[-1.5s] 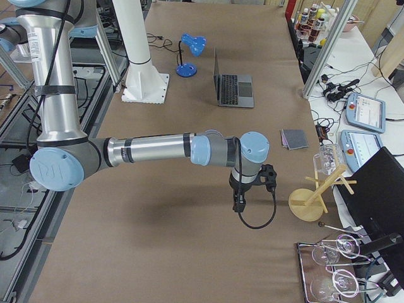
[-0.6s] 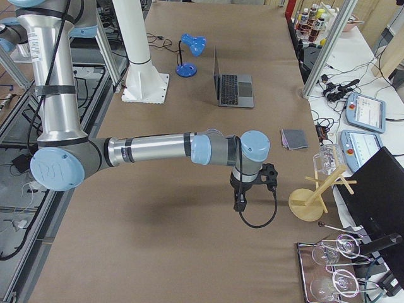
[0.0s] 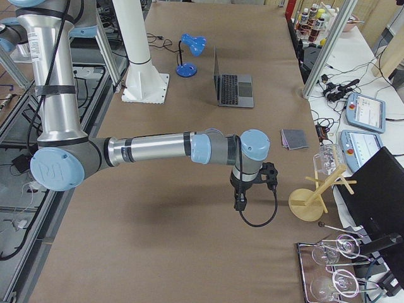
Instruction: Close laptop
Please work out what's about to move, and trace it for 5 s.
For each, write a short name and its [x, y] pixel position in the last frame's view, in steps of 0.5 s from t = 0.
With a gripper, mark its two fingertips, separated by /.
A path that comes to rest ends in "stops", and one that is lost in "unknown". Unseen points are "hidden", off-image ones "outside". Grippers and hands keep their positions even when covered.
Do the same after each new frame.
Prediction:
robot's left gripper: outside outside outside outside outside outside outside outside/[245, 2] [243, 17]/[244, 20] [228, 27]/[229, 28] [216, 37]/[216, 37]
robot's right gripper: [235, 185]/[237, 207] [235, 184]/[237, 206] [235, 184]/[236, 206] [235, 184]/[236, 206] [235, 183]/[237, 205] [236, 182]/[238, 204] [242, 171]/[245, 193] [254, 137]/[257, 157] [243, 100]/[244, 117] [226, 85]/[225, 100] [209, 82]/[208, 83]

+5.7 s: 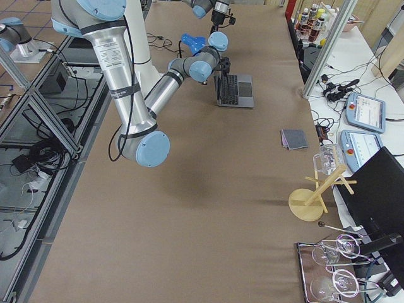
robot's left gripper: [209, 46]/[209, 46] [207, 48]/[207, 48] [205, 50]/[205, 50] [204, 53]/[204, 53] [206, 55]/[206, 55] [214, 56]/[214, 56] [223, 57]/[223, 57] [230, 61]/[230, 61] [236, 66]/[236, 66] [238, 68]/[238, 68] [242, 72]/[242, 72]
robot's right gripper: [200, 81]/[200, 81] [201, 80]/[201, 80] [205, 77]/[205, 77] [208, 77]/[208, 77] [212, 76]/[212, 76] [218, 77]/[218, 77] [225, 77]/[225, 77] [235, 77]/[235, 77] [244, 80]/[244, 80] [251, 86]/[251, 86] [250, 90]/[250, 90]

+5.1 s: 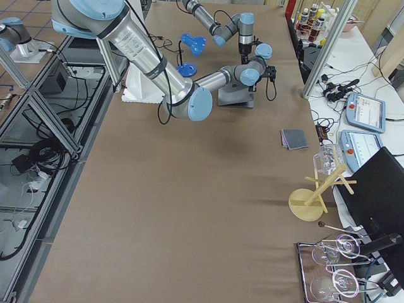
robot's left gripper: [243, 73]/[243, 73] [242, 77]/[242, 77] [245, 73]/[245, 73] [248, 44]/[250, 46] [251, 6]/[253, 13] outside outside/[231, 0] stops
robot's right gripper: [249, 90]/[249, 90] [249, 92]/[249, 92] [253, 88]/[253, 88] [262, 87]/[262, 92] [274, 121]/[276, 136] [264, 172]/[270, 191] [245, 193]/[247, 216] [241, 185]/[241, 209] stops

